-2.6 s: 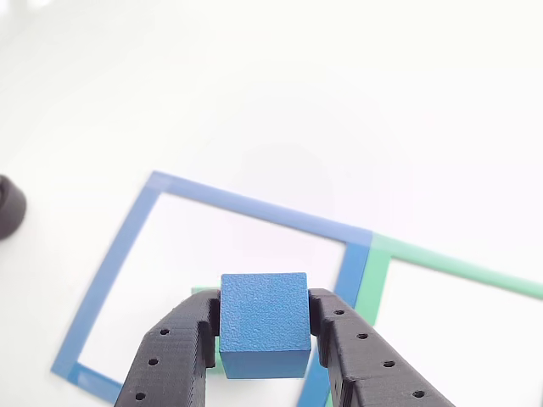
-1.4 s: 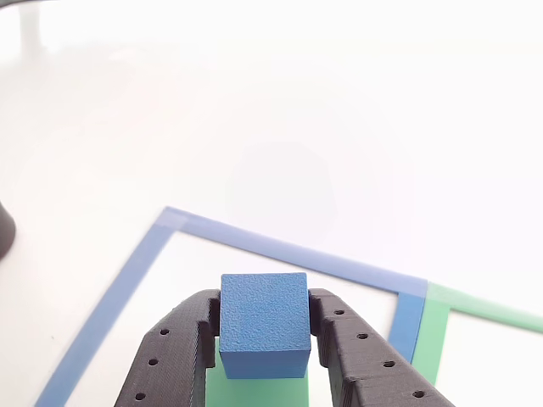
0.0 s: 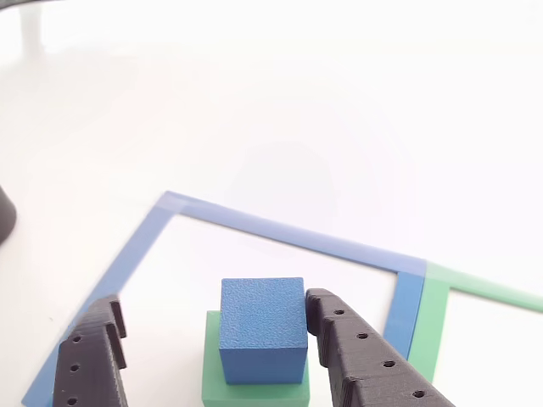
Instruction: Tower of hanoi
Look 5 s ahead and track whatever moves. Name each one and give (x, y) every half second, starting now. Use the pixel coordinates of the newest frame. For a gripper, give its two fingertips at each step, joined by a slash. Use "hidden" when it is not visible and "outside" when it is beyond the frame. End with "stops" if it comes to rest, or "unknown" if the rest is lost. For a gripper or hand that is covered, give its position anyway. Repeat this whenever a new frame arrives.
small blue cube: (263, 331) (215, 402) (127, 300) (90, 277) hidden hidden hidden hidden hidden hidden hidden
orange block: hidden hidden (484, 312) (352, 233) (263, 206) (180, 271) (154, 294) (160, 293) (173, 298) (200, 313) (218, 320)
green cube: (256, 366) (216, 405) (135, 308) (99, 286) hidden hidden hidden hidden hidden hidden hidden
black robot gripper: (114, 298)/(311, 293) (187, 293)/(311, 293) (257, 296)/(311, 293) (201, 299)/(311, 293) (61, 305)/(311, 293) (15, 318)/(311, 293) (12, 319)/(311, 293) (15, 318)/(311, 293) (33, 314)/(311, 293) (73, 304)/(311, 293) (105, 298)/(311, 293)

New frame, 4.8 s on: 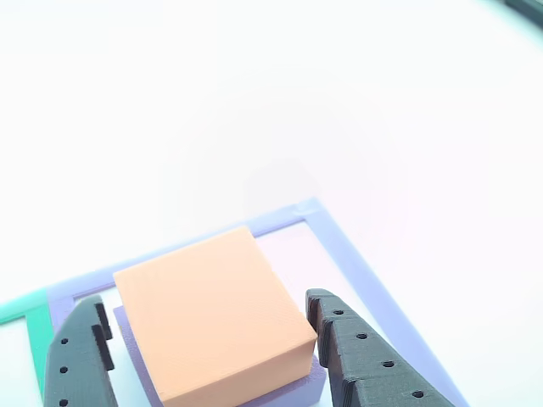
small blue cube: hidden hidden hidden hidden (46, 236) (40, 215) hidden hidden hidden hidden hidden
orange block: (216, 322) (222, 317) (229, 311) (232, 307) (232, 307) (232, 307) (232, 308) (232, 308) (232, 308) (231, 310) (228, 340)
green cube: hidden hidden hidden hidden (57, 242) (32, 250) (1, 307) (0, 332) hidden hidden hidden
black robot gripper: (98, 298)/(311, 293) (117, 297)/(312, 293) (137, 295)/(313, 293) (148, 294)/(314, 293) (148, 294)/(314, 293) (148, 294)/(314, 293) (148, 294)/(314, 293) (148, 294)/(314, 293) (148, 294)/(314, 293) (141, 295)/(312, 293) (100, 300)/(311, 293)

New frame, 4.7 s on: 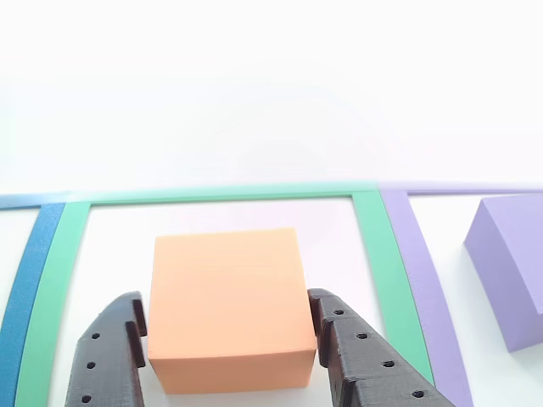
small blue cube: hidden hidden hidden (107, 216) (184, 157) (179, 180) (163, 282) (161, 285) (190, 302) (223, 323) (250, 334)
orange block: (231, 312) (227, 358) (240, 339) (288, 227) (355, 194) (382, 229) (419, 338) (456, 354) (507, 383) (537, 401) (540, 404)
green cube: hidden hidden (28, 343) (117, 225) (186, 170) (182, 196) (168, 308) (166, 320) (192, 342) (221, 365) (244, 374)
black robot gripper: (137, 295)/(311, 293) (76, 303)/(311, 293) (157, 298)/(311, 293) (254, 295)/(311, 293) (203, 298)/(311, 293) (66, 304)/(311, 293) (39, 311)/(311, 293) (33, 313)/(311, 293) (33, 313)/(311, 293) (33, 313)/(311, 293) (110, 298)/(311, 293)

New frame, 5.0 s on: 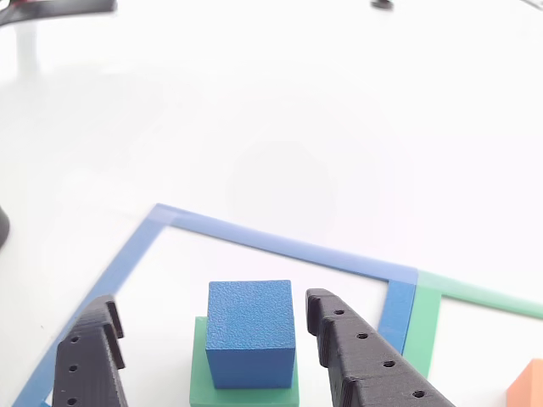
small blue cube: (250, 334) (249, 325) (266, 326) (266, 326) (266, 326) (266, 326) (266, 326) (266, 326) (266, 326) (259, 329) (249, 335)
orange block: (540, 404) (540, 401) (540, 402) hidden (304, 284) (227, 265) (121, 332) (73, 362) (24, 391) (8, 403) (16, 404)
green cube: (244, 374) (245, 365) (246, 365) (225, 364) (146, 275) (86, 285) hidden hidden hidden hidden hidden
black robot gripper: (110, 298)/(311, 293) (199, 293)/(311, 293) (216, 293)/(312, 293) (216, 293)/(312, 293) (216, 293)/(312, 293) (216, 293)/(312, 293) (216, 293)/(312, 293) (216, 293)/(312, 293) (216, 293)/(312, 293) (182, 295)/(312, 293) (125, 296)/(311, 293)

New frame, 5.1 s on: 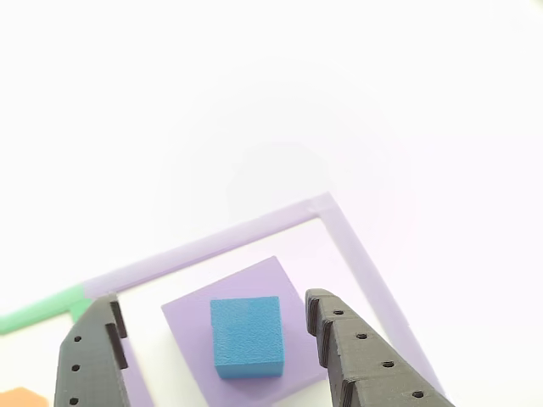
small blue cube: (247, 337) (342, 247) (451, 184) (541, 253) hidden hidden hidden hidden hidden hidden hidden
orange block: (17, 404) (160, 302) (303, 184) (357, 245) (433, 300) (475, 331) (517, 363) (541, 387) (541, 396) (541, 399) hidden
green cube: hidden hidden (154, 177) (152, 222) (160, 261) (192, 281) (224, 301) (245, 325) (247, 344) stops
black robot gripper: (114, 297)/(311, 293) (227, 294)/(311, 293) (257, 296)/(311, 293) (84, 301)/(311, 293) (42, 309)/(311, 293) (44, 309)/(311, 293) (47, 309)/(311, 293) (86, 303)/(311, 293) (159, 294)/(311, 293) (183, 293)/(312, 293) (183, 293)/(312, 293)

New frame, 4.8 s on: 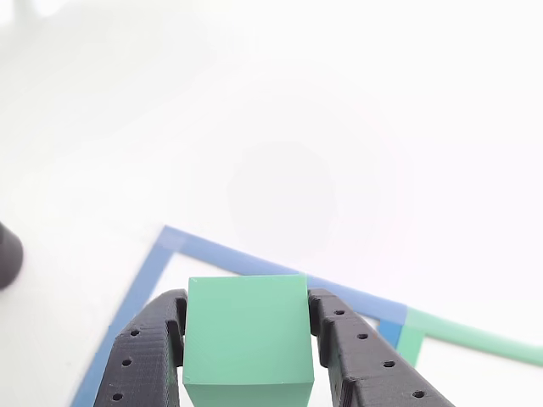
small blue cube: hidden hidden hidden (462, 298) (508, 330) (531, 306) (541, 278) (541, 309) (541, 329) (540, 350) (539, 371)
orange block: hidden hidden hidden hidden (236, 386) (237, 376) (238, 356) (255, 374) (255, 384) (254, 395) (253, 405)
green cube: (248, 344) (248, 344) (248, 344) (248, 344) (248, 344) (248, 344) (248, 344) (248, 344) (249, 363) (249, 382) (250, 401)
black robot gripper: (183, 293)/(312, 293) (183, 293)/(312, 293) (183, 293)/(312, 293) (183, 293)/(312, 293) (183, 293)/(312, 293) (183, 293)/(312, 293) (183, 293)/(312, 293) (183, 293)/(312, 293) (153, 295)/(312, 293) (123, 298)/(311, 293) (92, 300)/(311, 293)

